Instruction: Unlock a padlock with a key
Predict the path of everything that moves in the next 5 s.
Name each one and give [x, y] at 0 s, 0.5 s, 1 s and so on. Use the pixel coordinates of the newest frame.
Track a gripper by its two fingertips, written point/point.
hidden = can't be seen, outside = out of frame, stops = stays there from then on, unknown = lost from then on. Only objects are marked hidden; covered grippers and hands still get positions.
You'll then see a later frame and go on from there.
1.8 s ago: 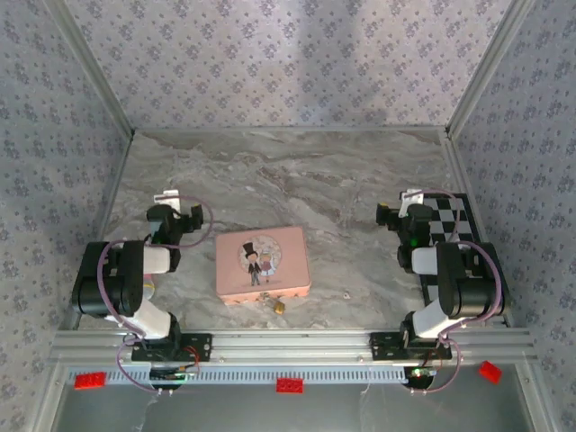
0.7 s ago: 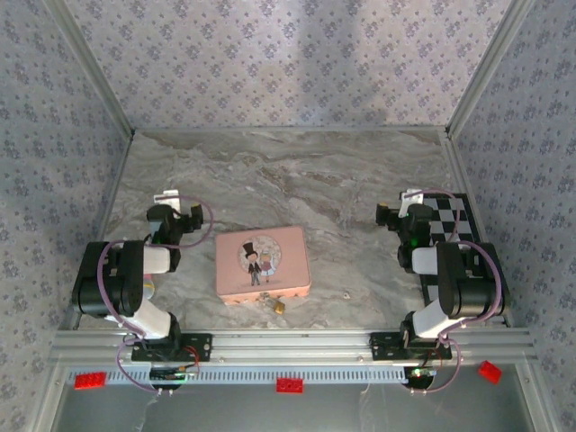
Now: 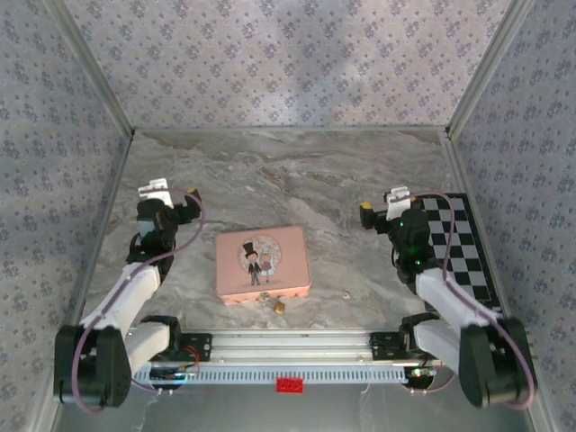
small silver key: [347, 295] [347, 295] [347, 295] [347, 295] [347, 295] [347, 295] [343, 300] hidden hidden [317, 224] [304, 225]
robot's left gripper: [156, 197]/[188, 189] [167, 235]/[191, 218] [208, 240]/[234, 238] [214, 236]/[240, 240] [216, 235]/[242, 239] [216, 235]/[242, 240] [217, 235]/[243, 240] [218, 237]/[244, 242] [260, 232]/[281, 249] [292, 226]/[307, 257] [298, 225]/[309, 248]
robot's right gripper: [368, 203]/[401, 196] [389, 206]/[420, 211] [337, 241]/[369, 239] [337, 272]/[361, 269] [339, 288]/[352, 287] [344, 292]/[353, 292] [345, 293]/[346, 293] [344, 276]/[345, 276] [340, 236]/[340, 236] [320, 216]/[320, 216] [303, 218]/[303, 218]

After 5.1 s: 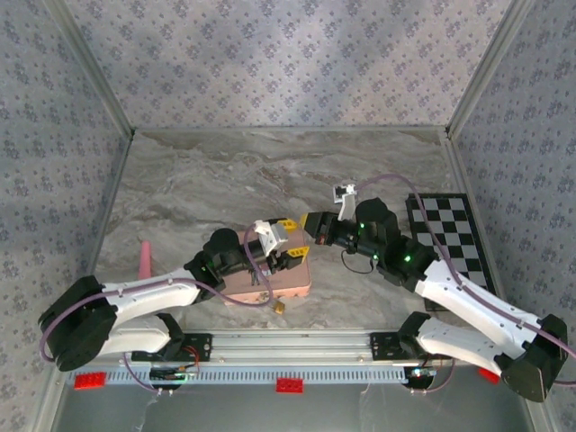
small silver key: [301, 225] [301, 224] [301, 225] [301, 226] [302, 226] [302, 228] [313, 229] [314, 228] stops
robot's left gripper: [299, 226]/[309, 244] [302, 227]/[307, 237] [304, 228]/[308, 236] [303, 227]/[305, 231] [299, 225]/[299, 226] [291, 226]/[292, 227] [290, 228]/[290, 229] [304, 222]/[304, 223] [313, 215]/[313, 215] [314, 218]/[314, 219] [313, 220]/[313, 221]
robot's right gripper: [302, 218]/[302, 218] [302, 216]/[303, 216] [303, 215]/[304, 215] [304, 216]/[304, 216] [305, 217]/[305, 217] [305, 220]/[312, 222] [317, 229]/[323, 234] [317, 225]/[320, 232] [317, 222]/[319, 230] stops

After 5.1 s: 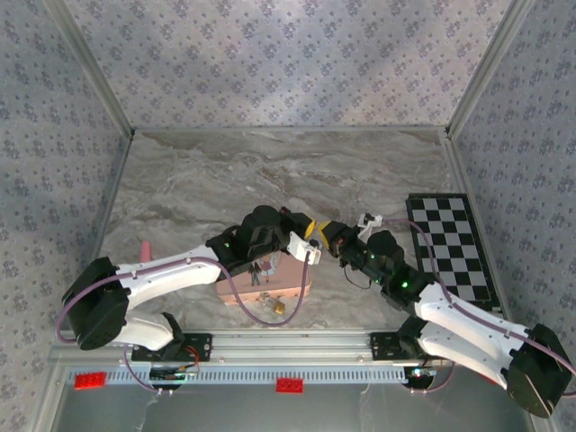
small silver key: [317, 224] [318, 223] [320, 217] [313, 212] [306, 208] [305, 209] [305, 210] [303, 207] [302, 206] hidden [297, 229]
robot's left gripper: [313, 220]/[313, 221] [310, 219]/[310, 229] [271, 188]/[283, 200] [288, 199]/[294, 201] [294, 203]/[299, 203] [299, 206]/[303, 206] [300, 205]/[302, 205] [302, 205]/[302, 205] [284, 196]/[285, 197] [290, 222]/[291, 223] [293, 223]/[294, 223]
robot's right gripper: [320, 225]/[320, 227] [322, 225]/[322, 226] [326, 219]/[326, 219] [313, 214]/[313, 214] [309, 212]/[310, 212] [309, 212]/[309, 212] [308, 213]/[308, 213] [309, 214]/[309, 214] [315, 217]/[329, 221] [310, 228]/[322, 227] [299, 232]/[303, 228]

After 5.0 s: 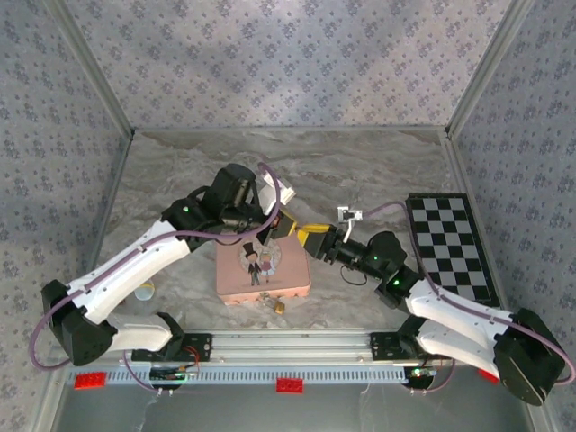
pink tin box: [263, 265] [263, 265] [263, 265] [263, 265] [263, 265] [263, 265] [263, 265] [263, 265] [263, 265] [274, 248] [292, 220]
brass padlock: [278, 307] [278, 307] [278, 307] [278, 307] [278, 307] [278, 307] [278, 307] [278, 307] [278, 307] [279, 291] [280, 266]
small silver key: [297, 229] [296, 227] [296, 227] [295, 227] [295, 227] [293, 226] [301, 233] [305, 235] [308, 238] stops
robot's left gripper: [293, 223]/[294, 223] [293, 220]/[294, 220] [293, 221]/[293, 222] [292, 222]/[293, 222] [293, 222]/[294, 222] [282, 218]/[290, 225] [225, 230]/[242, 235] [204, 287]/[224, 292] [212, 297]/[232, 298] [232, 274]/[250, 275] [250, 246]/[266, 246]
robot's right gripper: [298, 232]/[303, 228] [294, 233]/[297, 230] [294, 232]/[297, 228] [294, 231]/[295, 229] [294, 231]/[294, 231] [294, 229]/[294, 229] [305, 239]/[305, 239] [313, 246]/[313, 246] stops

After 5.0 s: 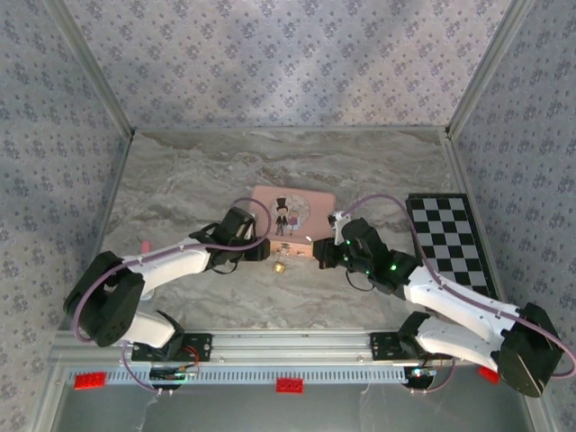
brass padlock: [280, 266] [280, 265] hidden hidden hidden hidden [293, 255] [296, 254] stops
small silver key: [309, 239] [307, 239] [307, 239] [307, 238] [307, 238] [312, 238] [316, 247] [307, 261] [303, 269] [302, 265] [302, 263]
robot's left gripper: [250, 246]/[266, 246] [247, 256]/[262, 257] [268, 263]/[280, 266] [275, 259]/[286, 261] [281, 258]/[289, 260] [286, 258]/[289, 259] [292, 247]/[295, 247] [296, 246]/[299, 245] [299, 249]/[301, 247] stops
robot's right gripper: [313, 245]/[313, 245] [311, 245]/[312, 245] [310, 246]/[310, 246] [311, 244]/[311, 244] [311, 244]/[311, 244] [316, 244]/[316, 244] [318, 254]/[318, 254] [308, 269]/[308, 269] [306, 277]/[306, 277] [306, 270]/[306, 270] [305, 268]/[305, 268]

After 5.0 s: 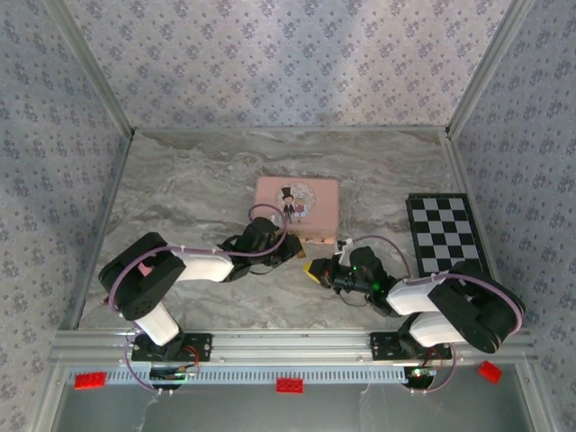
pink tin box: [296, 210] [296, 209] [296, 208] [295, 207] [295, 206] [294, 206] [294, 204] [294, 203] stops
small silver key: [302, 263] [304, 261] [302, 261] [303, 261] [303, 260] [303, 259] [302, 257] [302, 255] [302, 254] [303, 251] [303, 249]
robot's left gripper: [302, 246]/[304, 244] [303, 244]/[305, 243] [303, 244]/[304, 242] [302, 242]/[304, 241] [302, 241]/[304, 240] [302, 241]/[304, 239] [303, 240]/[304, 238] [302, 239]/[304, 237] [302, 238]/[304, 237] stops
robot's right gripper: [305, 268]/[305, 268] [307, 266]/[307, 266] [304, 265]/[304, 266] [305, 266]/[306, 266] [306, 264]/[306, 264] [306, 263]/[306, 263] [304, 261]/[304, 261] [304, 260]/[304, 260] [304, 258]/[304, 258] [305, 256]/[305, 256] [304, 253]/[304, 253]

